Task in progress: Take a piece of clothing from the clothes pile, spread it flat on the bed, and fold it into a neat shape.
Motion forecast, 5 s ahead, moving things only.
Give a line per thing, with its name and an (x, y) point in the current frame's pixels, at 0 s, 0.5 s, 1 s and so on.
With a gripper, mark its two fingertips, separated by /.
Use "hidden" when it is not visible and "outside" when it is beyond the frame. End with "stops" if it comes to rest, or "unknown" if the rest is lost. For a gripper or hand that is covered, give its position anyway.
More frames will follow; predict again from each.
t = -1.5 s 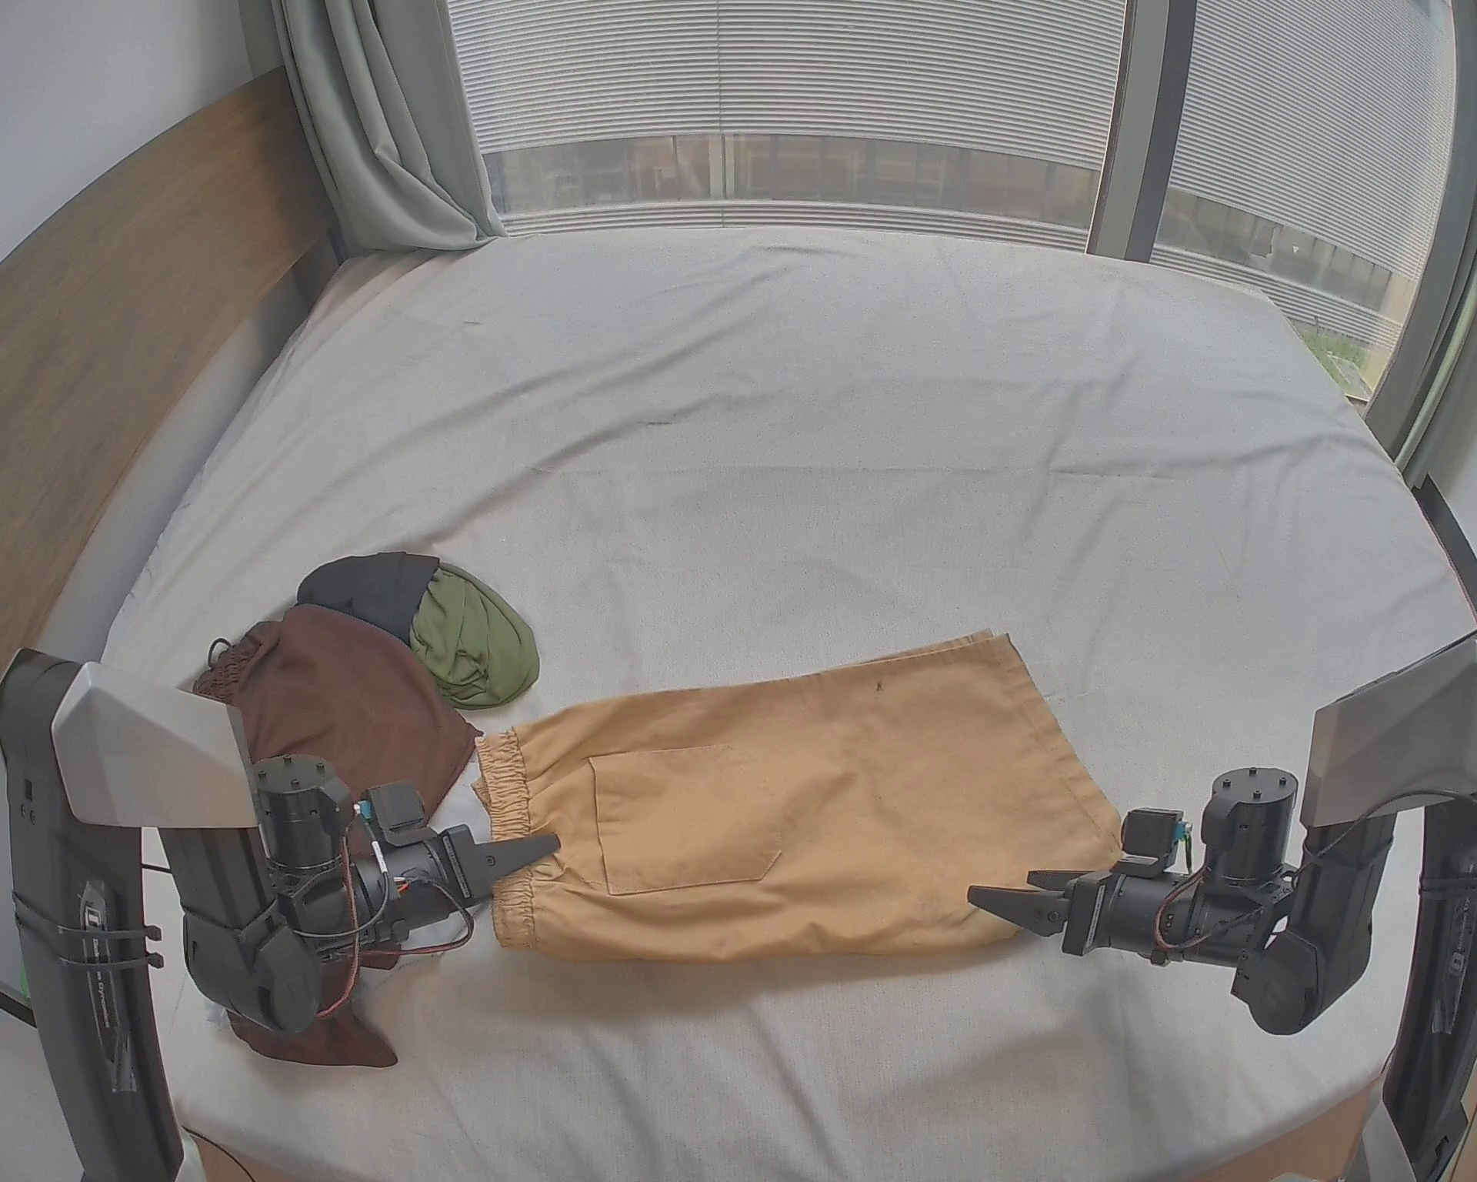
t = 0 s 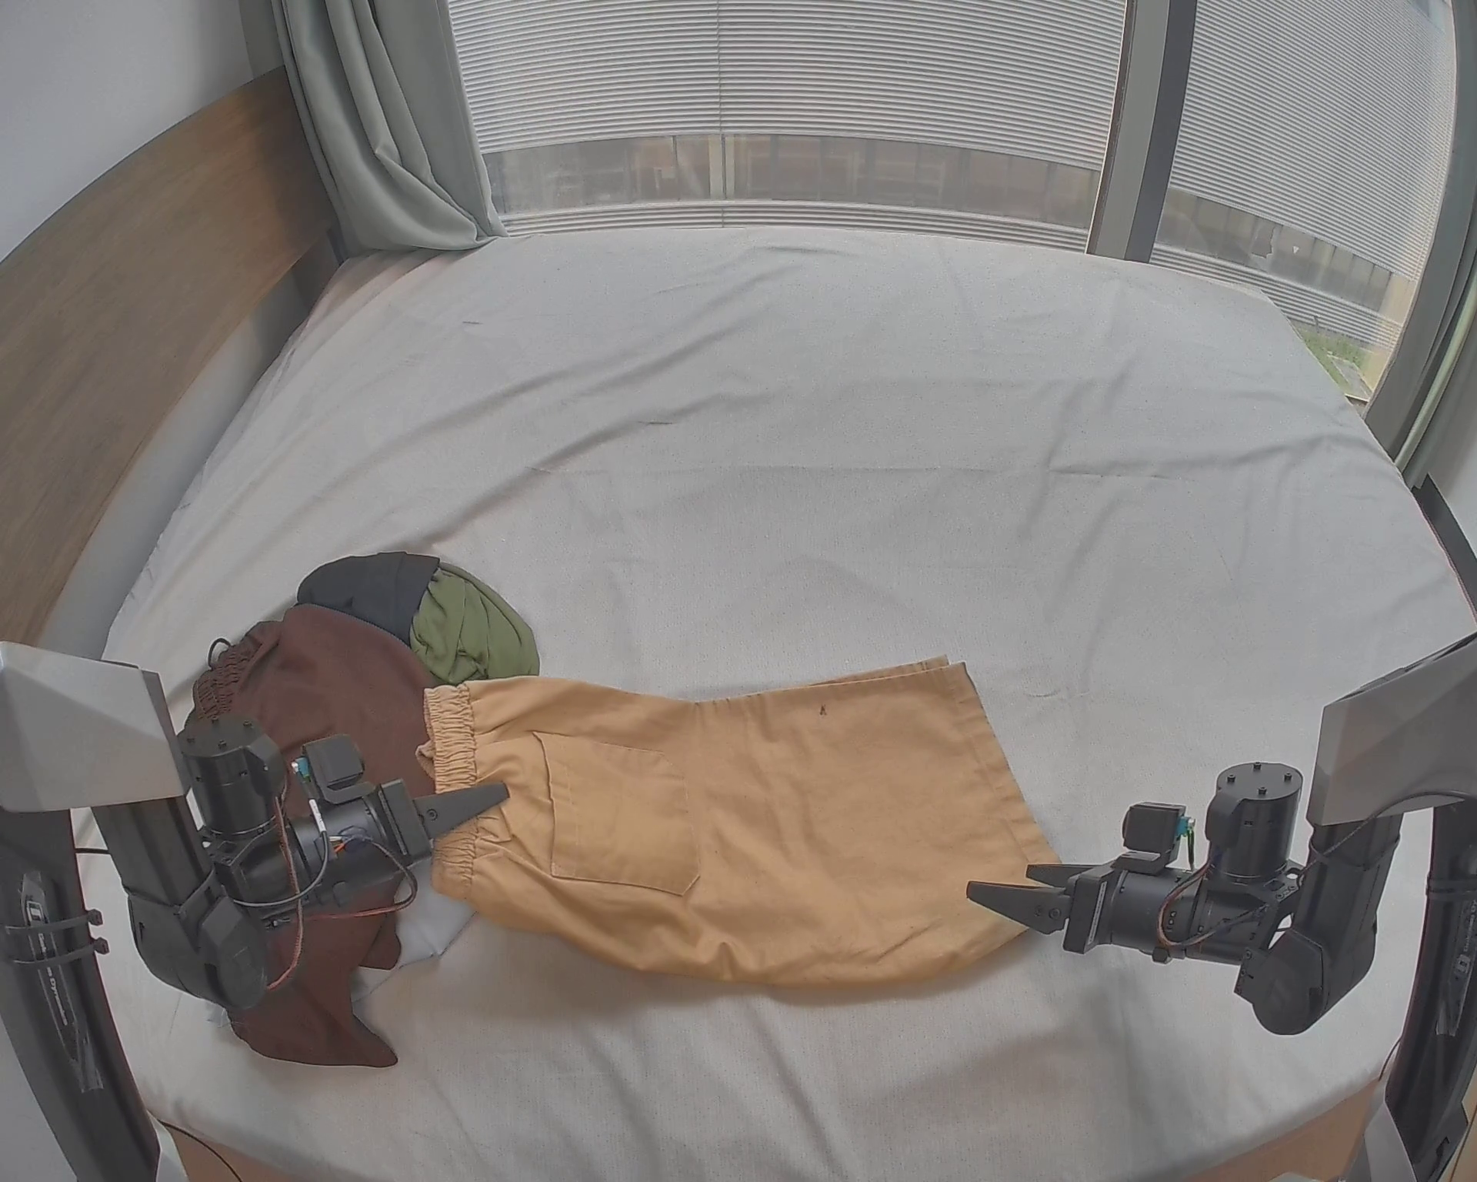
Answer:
tan shorts: (752, 822) (773, 817) (793, 813) (814, 811) (835, 813) (857, 814) (868, 820) (872, 824) stops
robot's left gripper: (500, 797)/(505, 794) (559, 759)/(565, 755) (602, 742)/(608, 738) (655, 729)/(662, 725) (721, 716)/(727, 710) (796, 733)/(802, 728) (845, 768)/(851, 762) (852, 778)/(859, 772) (830, 771)/(876, 732) (785, 733)/(830, 687) (700, 698)/(743, 659)
robot's right gripper: (971, 884)/(1030, 866) (973, 878)/(1031, 860) (974, 875)/(1032, 856) (975, 870)/(1033, 852) (982, 849)/(1039, 832) (993, 810)/(1048, 798) (997, 795)/(1051, 784) (998, 793)/(1052, 783) (997, 794)/(1051, 784) (963, 812)/(1018, 813) (919, 848)/(982, 855)

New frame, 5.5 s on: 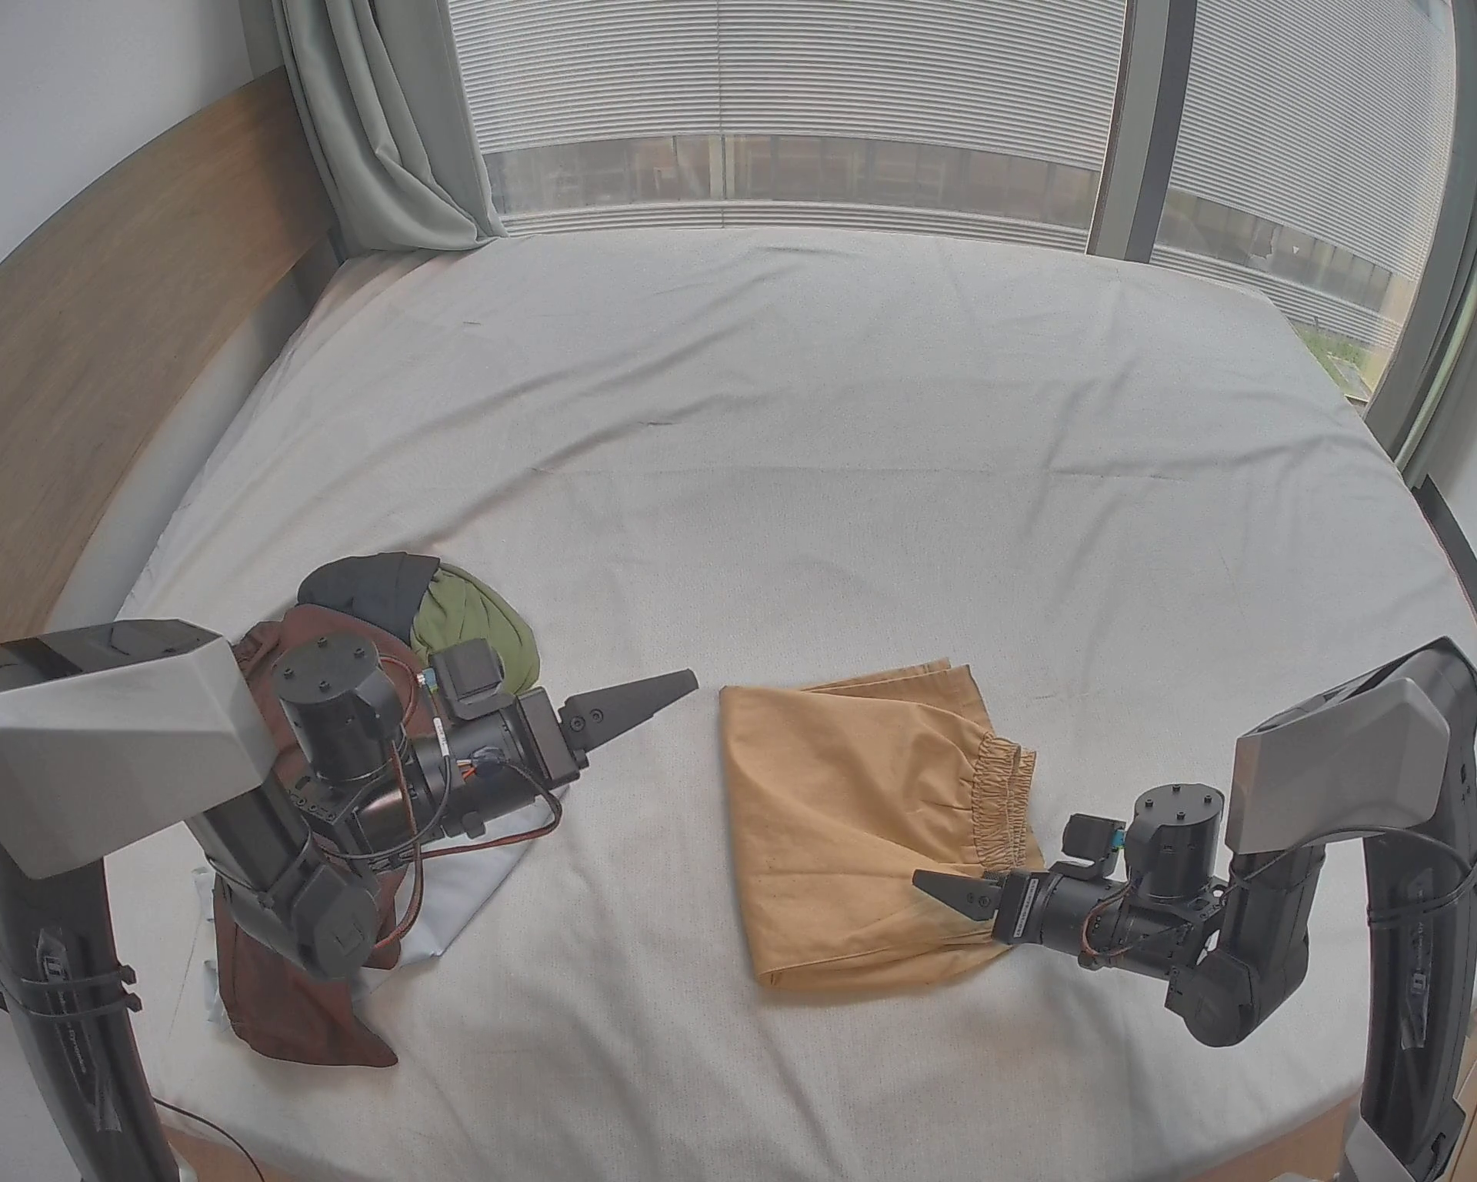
robot's left gripper: (648, 710)/(691, 685) (589, 788)/(651, 824) (527, 801)/(588, 887) (513, 796)/(575, 882) stops
robot's right gripper: (923, 875)/(991, 878) (935, 740)/(995, 761) (918, 718)/(978, 742) (925, 732)/(985, 756) (951, 810)/(1015, 796) (999, 843)/(1063, 825) (976, 891)/(1037, 874) (939, 888)/(998, 880) (961, 887)/(969, 886) (953, 873)/(961, 872) (935, 832)/(943, 828)

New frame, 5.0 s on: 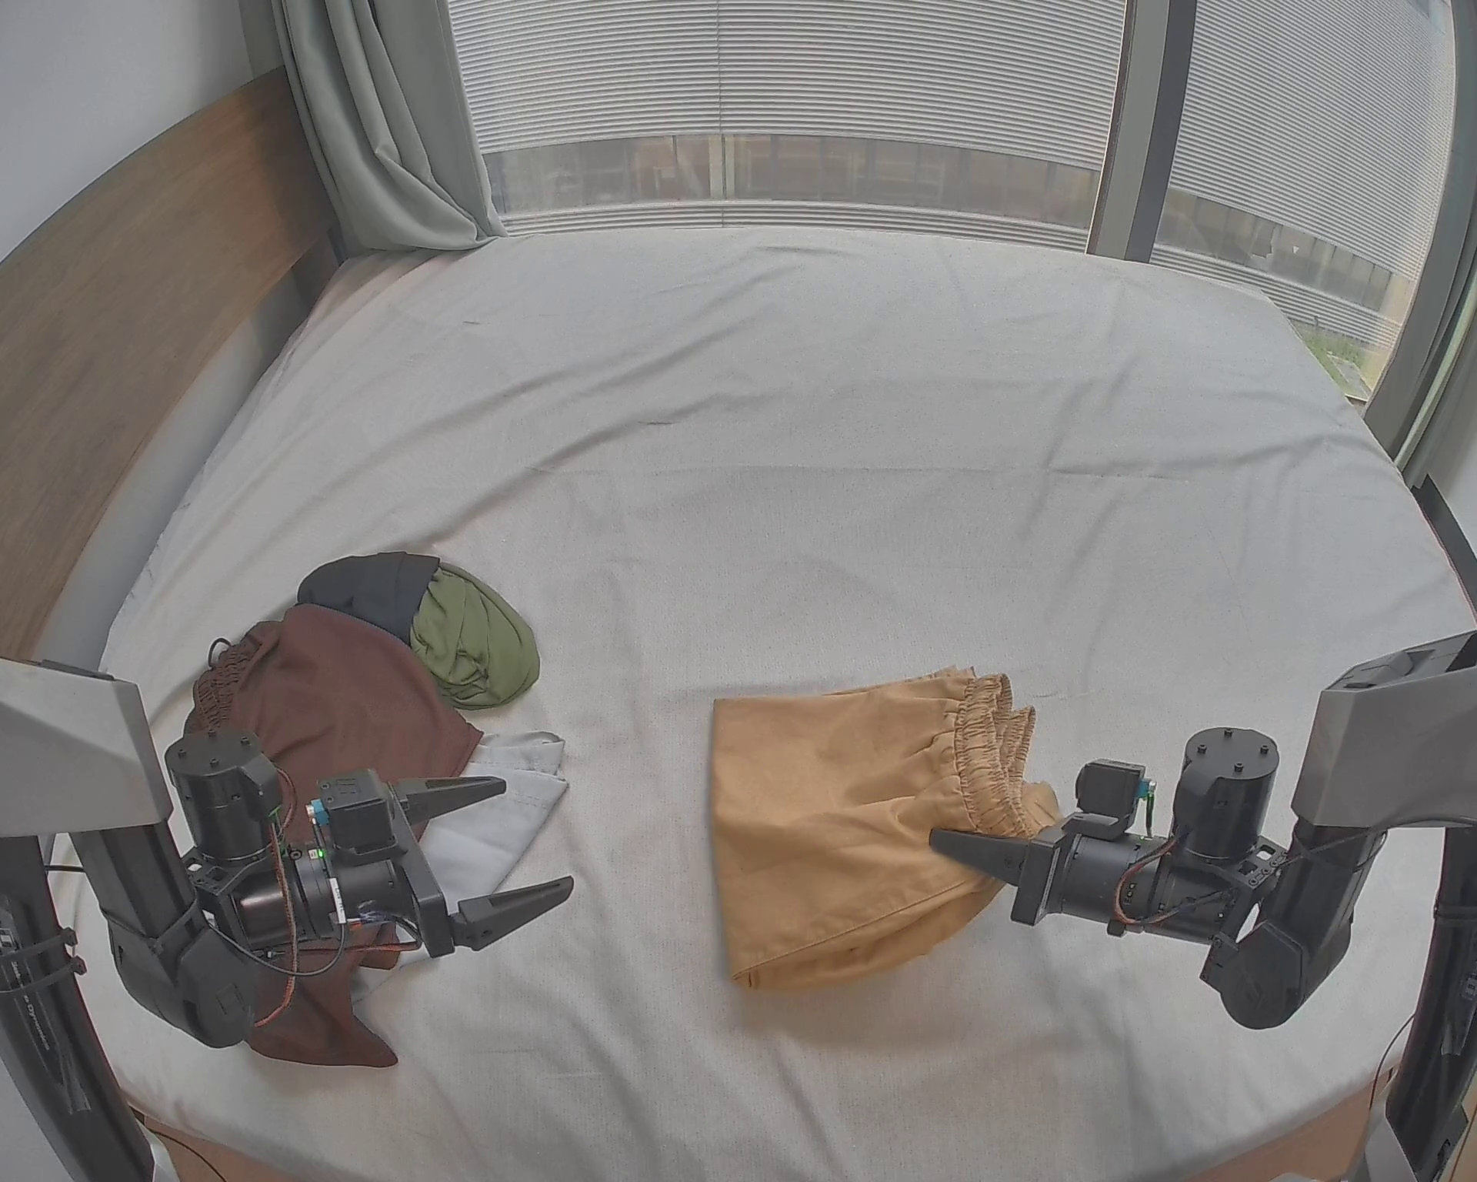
tan shorts: (868, 820) (875, 803) (876, 793) (873, 774) (864, 733) (852, 679) (836, 603) (820, 555) (805, 524) (793, 525) (790, 592)
robot's right gripper: (935, 832)/(943, 828) (943, 792)/(951, 788) (944, 771)/(951, 769) (944, 747)/(951, 746) (925, 682)/(932, 683) (920, 626)/(925, 627) (912, 536)/(917, 539) (882, 473)/(887, 479) (871, 477)/(876, 483) (854, 426)/(858, 433) (844, 569)/(849, 575)

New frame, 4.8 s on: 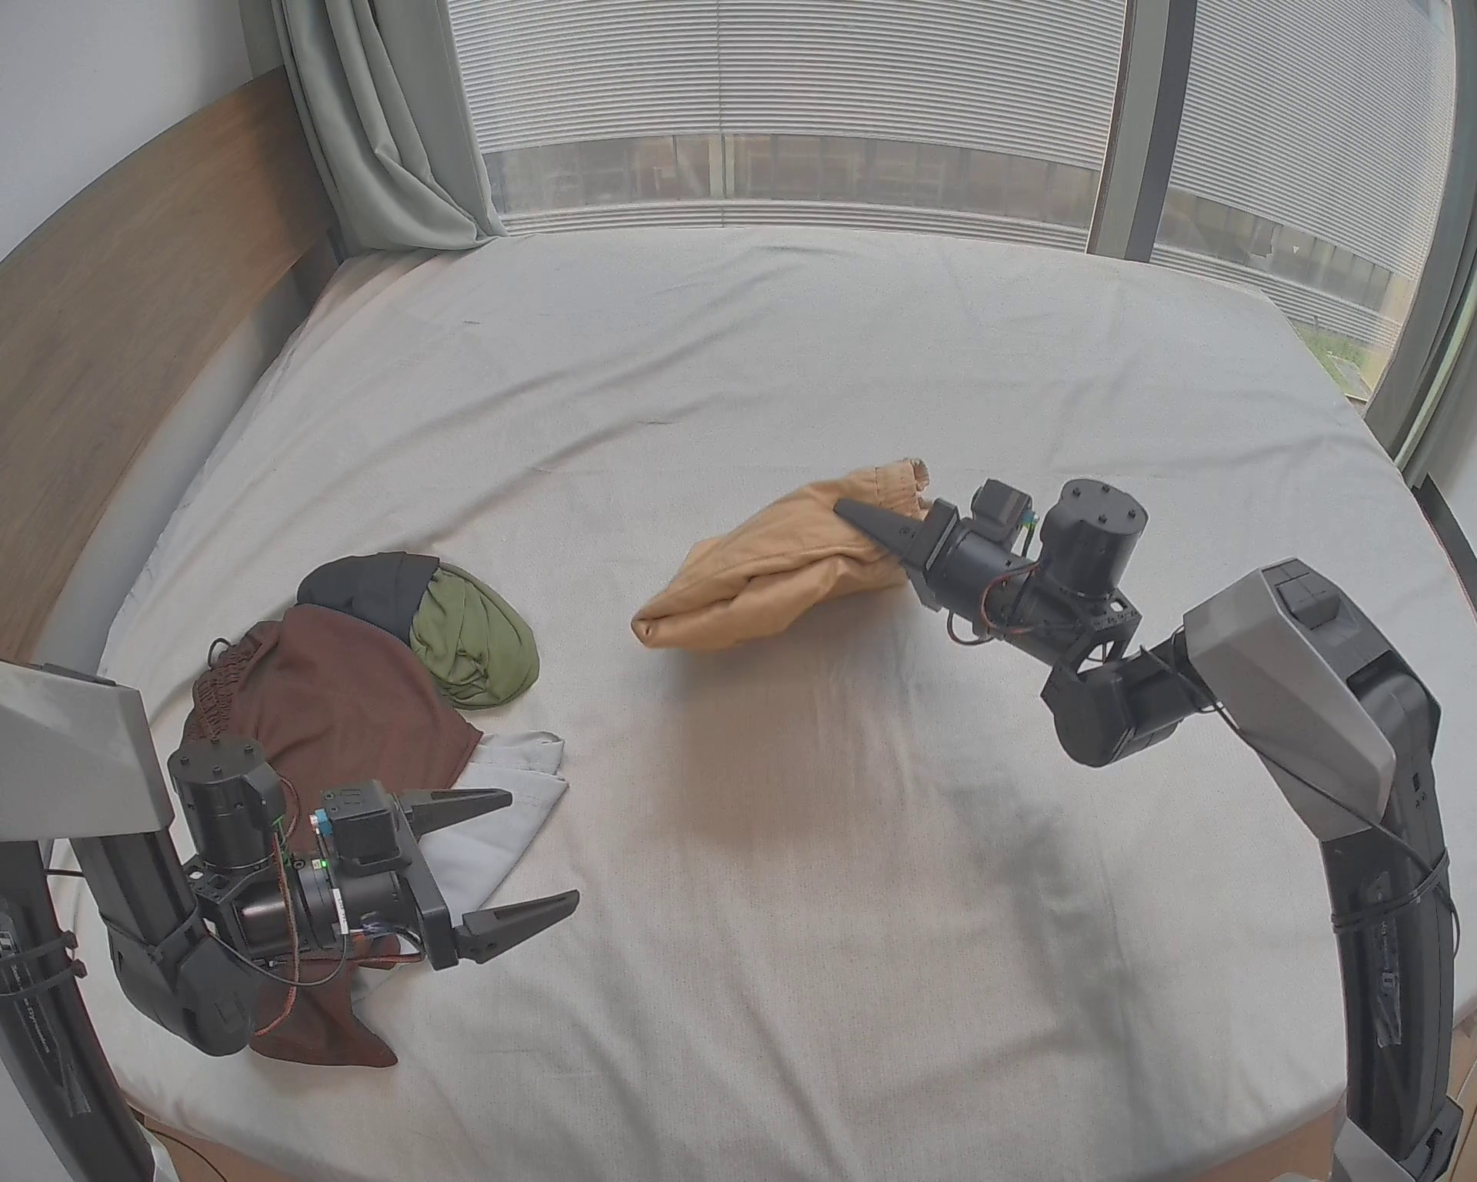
tan shorts: (785, 561) (798, 639) (802, 669) (806, 677) stops
robot's left gripper: (511, 802)/(574, 899) (514, 805)/(577, 903) (515, 808)/(577, 905) (515, 806)/(578, 903) (514, 802)/(577, 900) (513, 798)/(576, 895) (512, 797)/(576, 894) (512, 799)/(575, 896) (515, 802)/(578, 899) (512, 788)/(576, 890) (453, 742)/(524, 868)
robot's right gripper: (841, 505)/(845, 511) (868, 621)/(872, 626) (867, 685)/(871, 689) (866, 695)/(883, 714) (876, 741)/(913, 771) (905, 702)/(940, 726) (890, 563)/(917, 601) (868, 621)/(899, 654) (875, 660)/(908, 691) (871, 589)/(916, 605) (939, 772)/(1014, 700)

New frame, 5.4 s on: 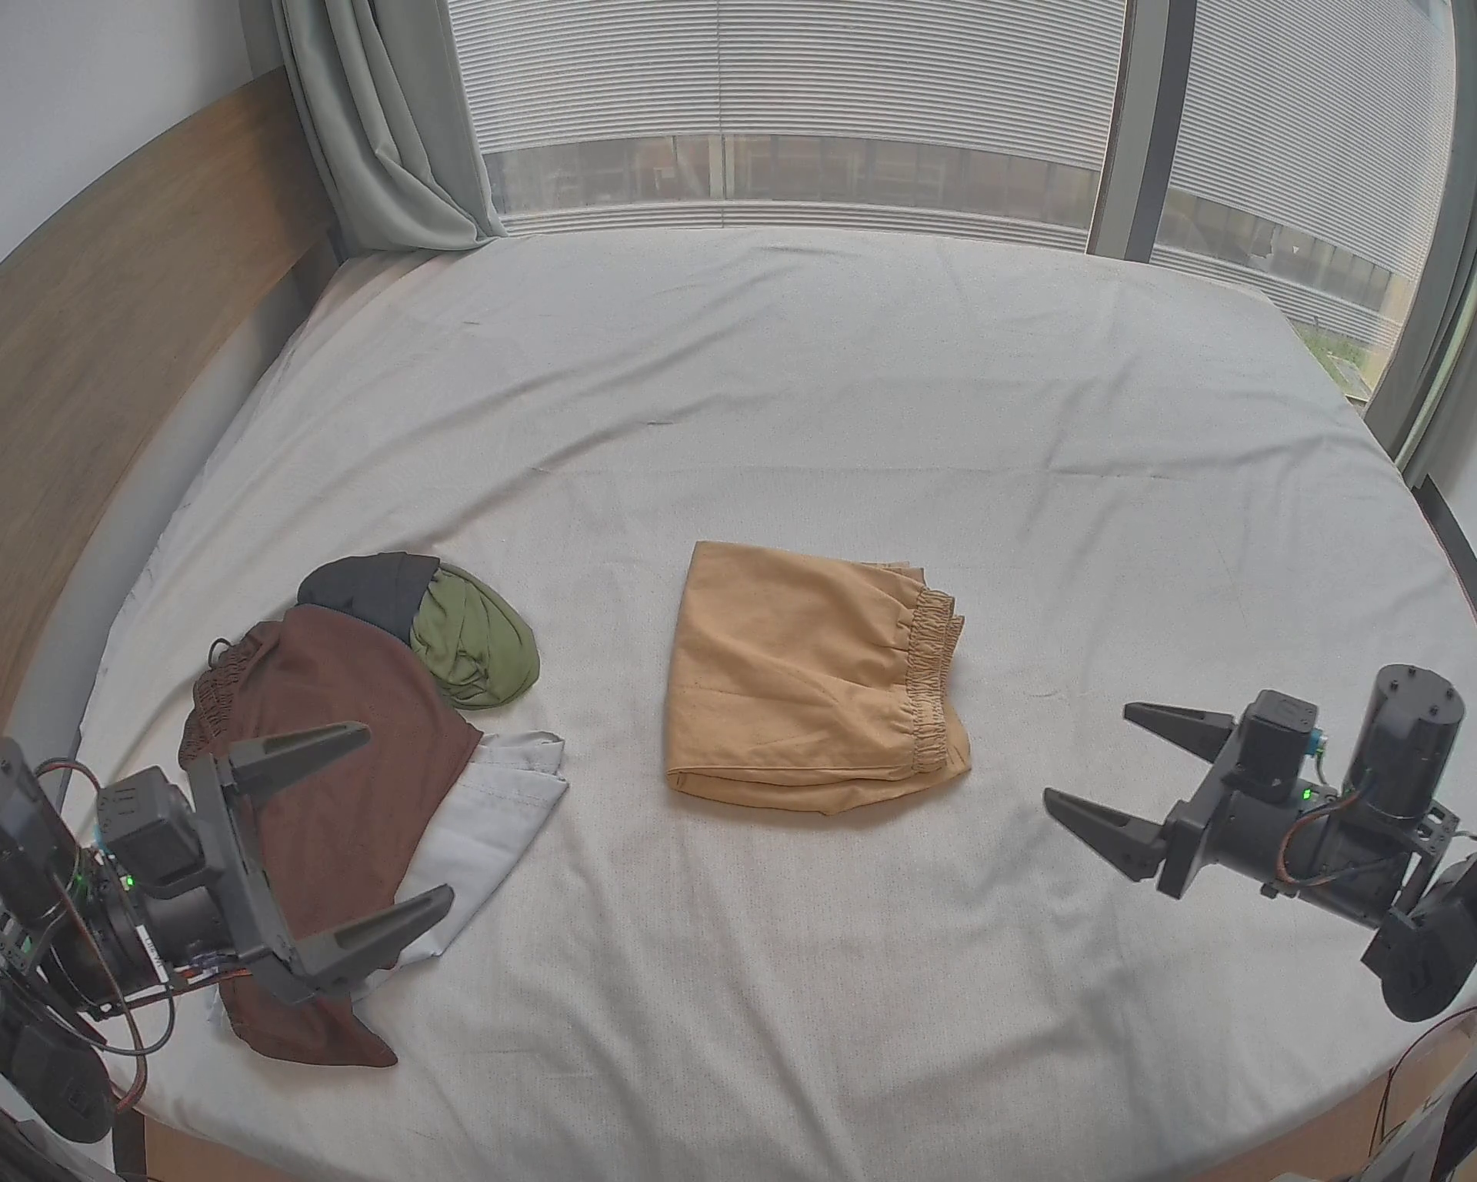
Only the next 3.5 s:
robot's left gripper: (366, 738)/(444, 894) (215, 699)/(306, 812) (160, 732)/(256, 847) (140, 837)/(241, 973) (102, 892)/(212, 1047) (112, 990)/(224, 1103) (63, 979)/(170, 1049) (65, 991)/(170, 1048)
robot's right gripper: (1048, 791)/(1128, 708) (1224, 723)/(1299, 635) (1352, 736)/(1419, 633) (1382, 903)/(1451, 782) (1365, 1037)/(1447, 921) (1397, 983)/(1474, 930) (1388, 993)/(1467, 936) (1388, 993)/(1466, 936)

